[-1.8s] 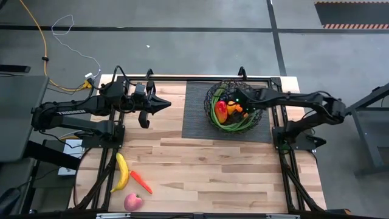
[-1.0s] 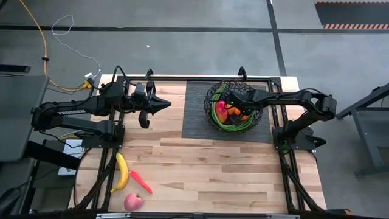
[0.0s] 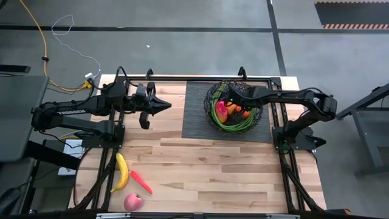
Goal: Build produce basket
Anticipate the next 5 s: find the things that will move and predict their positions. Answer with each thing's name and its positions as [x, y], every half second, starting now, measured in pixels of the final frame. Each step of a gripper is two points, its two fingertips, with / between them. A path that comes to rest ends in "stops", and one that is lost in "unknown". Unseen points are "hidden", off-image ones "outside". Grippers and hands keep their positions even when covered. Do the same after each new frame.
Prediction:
robot's left gripper: [171, 105]/[171, 105] [171, 105]/[171, 105] [171, 105]/[171, 105] [167, 106]/[167, 106] [167, 106]/[167, 106] [167, 106]/[167, 106] [167, 97]/[167, 105] [166, 93]/[167, 106] [165, 101]/[167, 112] [136, 140]/[147, 147] [123, 164]/[136, 169]
robot's right gripper: [237, 113]/[246, 102] [235, 102]/[245, 91] [228, 112]/[230, 100] [226, 110]/[227, 95] [226, 109]/[226, 108] [226, 110]/[226, 110] stops

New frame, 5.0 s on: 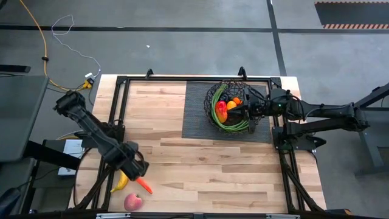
yellow banana: [122, 173] [122, 173] [122, 173] [123, 173] [124, 172] [125, 169] [126, 168] [126, 168] [131, 154] [145, 120] [159, 87]
robot's left gripper: [123, 164]/[136, 169] [118, 168]/[132, 171] [118, 168]/[132, 171] [121, 171]/[134, 172] [124, 170]/[138, 171] [123, 165]/[136, 166] [122, 165]/[136, 166] [126, 166]/[135, 167] [128, 166]/[134, 167] [151, 138]/[155, 141] [166, 83]/[168, 89]

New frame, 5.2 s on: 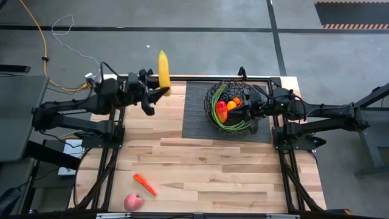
yellow banana: [164, 73] [166, 86] [167, 90] [172, 93] [181, 98] [187, 102] [187, 102] [187, 103] stops
robot's left gripper: [168, 81]/[169, 87] [171, 95]/[170, 101] [171, 97]/[170, 103] [173, 102]/[172, 108] [183, 106]/[183, 113] [190, 111]/[189, 117] [191, 111]/[190, 117] [191, 113]/[190, 119] stops
robot's right gripper: [227, 113]/[227, 113] [227, 112]/[227, 112] [227, 110]/[227, 110] [225, 108]/[225, 108] [215, 111]/[214, 106] [201, 100]/[201, 94] [187, 104]/[189, 98] [185, 102]/[187, 97] [185, 101]/[186, 98] stops

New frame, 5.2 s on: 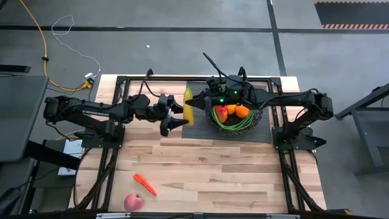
yellow banana: [188, 106] [220, 102] [236, 109] [238, 117] [236, 121] [234, 123] stops
robot's left gripper: [190, 111]/[189, 121] [167, 95]/[167, 106] [163, 89]/[164, 100] [164, 89]/[165, 100] [164, 89]/[165, 100] [164, 90]/[165, 100] [164, 90]/[165, 100] [164, 92]/[164, 103] [161, 90]/[161, 101] [162, 94]/[161, 106] [162, 94]/[161, 106]
robot's right gripper: [186, 101]/[186, 100] [212, 99]/[214, 96] [226, 108]/[229, 104] [226, 119]/[228, 116] [226, 122]/[228, 118] [225, 126]/[227, 121] [224, 127]/[228, 119] [233, 121]/[237, 112] [228, 110]/[228, 102] stops

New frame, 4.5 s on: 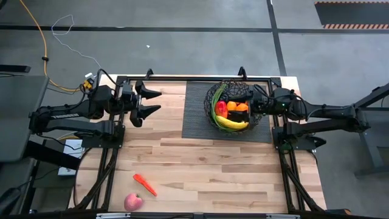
orange carrot: [144, 184] [144, 184] [144, 184] [144, 184] [144, 184] [144, 184] [145, 184] [150, 172] [158, 151] [166, 131] [176, 117]
robot's left gripper: [162, 94]/[161, 106] [162, 94]/[161, 106] [167, 108]/[167, 120] [148, 148]/[143, 163] [142, 170]/[134, 184] [143, 169]/[135, 182] [142, 171]/[137, 180] [141, 172]/[138, 176] [140, 167]/[138, 171] [164, 123]/[164, 128] [181, 97]/[181, 101]
robot's right gripper: [228, 111]/[228, 100] [228, 111]/[228, 100] [228, 110]/[228, 100] [228, 110]/[228, 100] [228, 111]/[228, 101] [228, 110]/[229, 100] [228, 110]/[229, 100] [228, 109]/[229, 99] [228, 109]/[229, 99] [228, 109]/[229, 99] [221, 107]/[222, 98]

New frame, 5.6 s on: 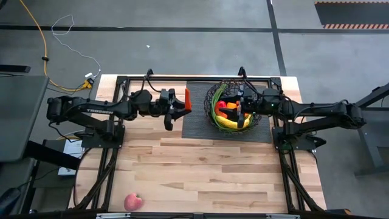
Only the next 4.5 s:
orange carrot: [188, 100] [198, 104] [205, 106] [205, 106] [206, 107] [219, 107] [238, 106] [242, 107] [243, 103] [246, 96]
robot's left gripper: [192, 107]/[192, 111] [198, 109]/[198, 113] [207, 114]/[207, 118] [207, 113]/[207, 117] [207, 113]/[207, 118] [196, 106]/[196, 115] [169, 95]/[169, 104] [167, 98]/[166, 106] stops
robot's right gripper: [219, 109]/[219, 99] [210, 109]/[210, 99] [199, 112]/[199, 101] [199, 109]/[199, 105] [199, 108]/[199, 106] [212, 107]/[212, 105] [235, 106]/[236, 105] [236, 107]/[236, 106] [234, 101]/[235, 99] [242, 96]/[243, 94]

